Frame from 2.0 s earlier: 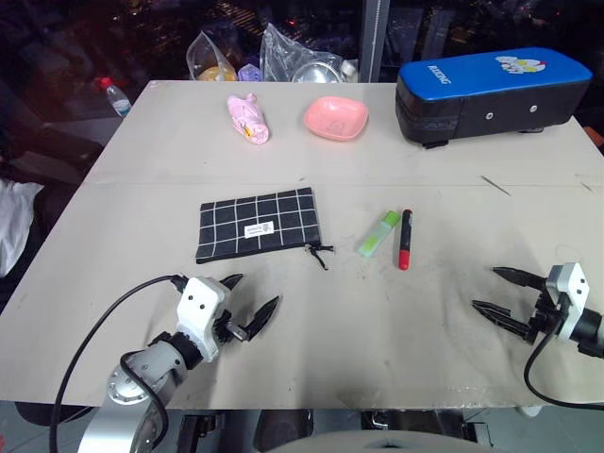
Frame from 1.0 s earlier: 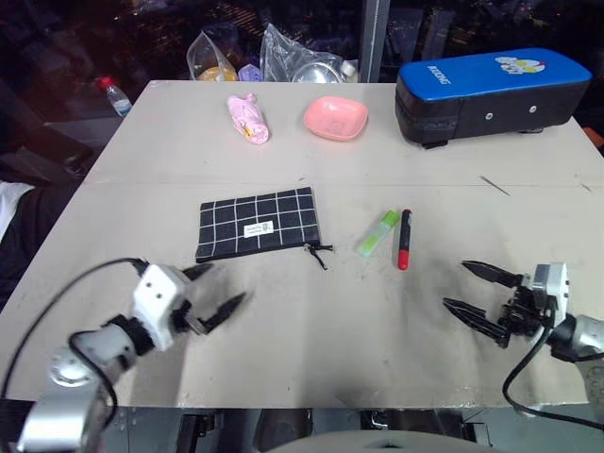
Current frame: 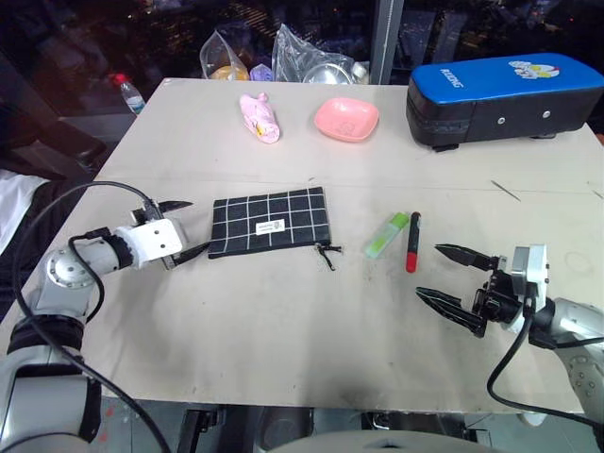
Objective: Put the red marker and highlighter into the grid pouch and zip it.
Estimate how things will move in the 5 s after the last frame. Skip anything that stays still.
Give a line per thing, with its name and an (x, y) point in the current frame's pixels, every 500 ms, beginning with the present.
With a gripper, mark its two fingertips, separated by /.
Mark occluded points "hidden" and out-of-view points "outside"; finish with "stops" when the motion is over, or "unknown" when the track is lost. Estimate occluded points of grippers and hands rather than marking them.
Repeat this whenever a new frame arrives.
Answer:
black grid pouch: (270, 222) (305, 215) (336, 209) (336, 209) (343, 195) (359, 186) (374, 175) (376, 175) (374, 184) (372, 189) (371, 192)
left gripper: (193, 203)/(211, 243) (244, 205)/(258, 245) (292, 207)/(303, 246) (299, 220)/(305, 260) (323, 190)/(326, 223) (343, 189)/(346, 206) (362, 186)/(364, 192) (360, 187)/(362, 192) (352, 197)/(355, 201) (347, 203)/(350, 208) (346, 207)/(349, 212)
right gripper: (415, 289)/(434, 246) (418, 282)/(440, 243) (421, 276)/(446, 240) (423, 280)/(450, 244) (424, 276)/(452, 242) (425, 269)/(457, 237) (426, 263)/(461, 234) (424, 246)/(462, 220) (407, 212)/(441, 197) (400, 187)/(425, 180) (409, 185)/(413, 183)

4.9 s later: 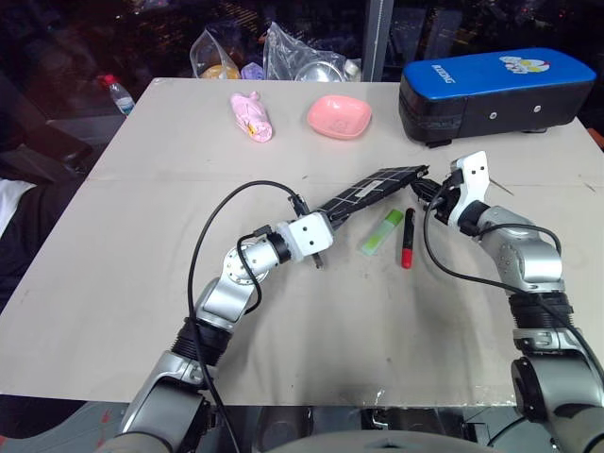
red and black marker: (409, 238) (409, 238) (409, 238) (409, 238) (409, 238) (405, 236) (441, 193) (430, 193) (446, 178) (425, 195) (387, 198)
right gripper: (412, 181)/(417, 179) (394, 198)/(397, 195) (345, 227)/(348, 224) (372, 231)/(385, 225) (390, 237)/(415, 229) (400, 244)/(410, 241) (439, 204)/(447, 196) (431, 199)/(436, 189) (451, 186)/(456, 175) (424, 198)/(428, 188) (391, 202)/(396, 190)

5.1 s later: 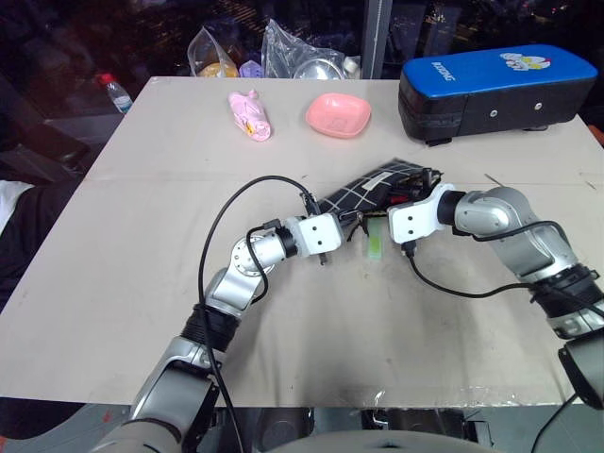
black grid pouch: (377, 190) (368, 173) (358, 173) (349, 174) (351, 174) (363, 181) (370, 181) (376, 181) (380, 187) (385, 196) (390, 198)
red and black marker: (379, 197) (353, 181) hidden hidden hidden hidden hidden hidden hidden hidden hidden
green highlighter: (374, 232) (374, 232) (375, 232) (369, 231) (441, 186) (412, 177) (390, 183) (369, 189) hidden hidden hidden
left gripper: (357, 212)/(359, 217) (335, 187)/(338, 192) (327, 188)/(329, 193) (320, 190)/(323, 194) (323, 191)/(326, 195) (335, 199)/(338, 204) (339, 198)/(342, 203) (344, 197)/(346, 202) (350, 204)/(353, 208) (361, 214)/(362, 219) (361, 214)/(362, 219)
right gripper: (385, 202)/(390, 190) (373, 187)/(396, 138) (368, 218)/(389, 192) (366, 242)/(378, 235) (442, 197)/(451, 186) (420, 187)/(423, 169) (410, 184)/(419, 150) (400, 181)/(416, 132) (378, 215)/(402, 179) (347, 243)/(375, 222) (353, 223)/(358, 218)

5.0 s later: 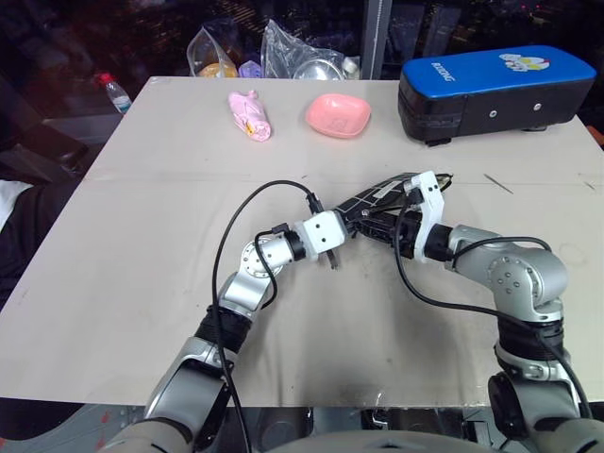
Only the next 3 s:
black grid pouch: (390, 198) (394, 201) (389, 199) (387, 199) (379, 198) (369, 201) (356, 203)
left gripper: (361, 214)/(362, 219) (362, 218)/(364, 223) (362, 217)/(364, 222) (361, 216)/(363, 221) (354, 213)/(357, 218) (337, 215)/(340, 220) (301, 224)/(322, 254)
right gripper: (353, 223)/(358, 218) (358, 224)/(361, 219) (352, 233)/(372, 217) (359, 225)/(363, 220) (374, 225)/(377, 221) (437, 210)/(441, 206) (441, 246)/(464, 225)

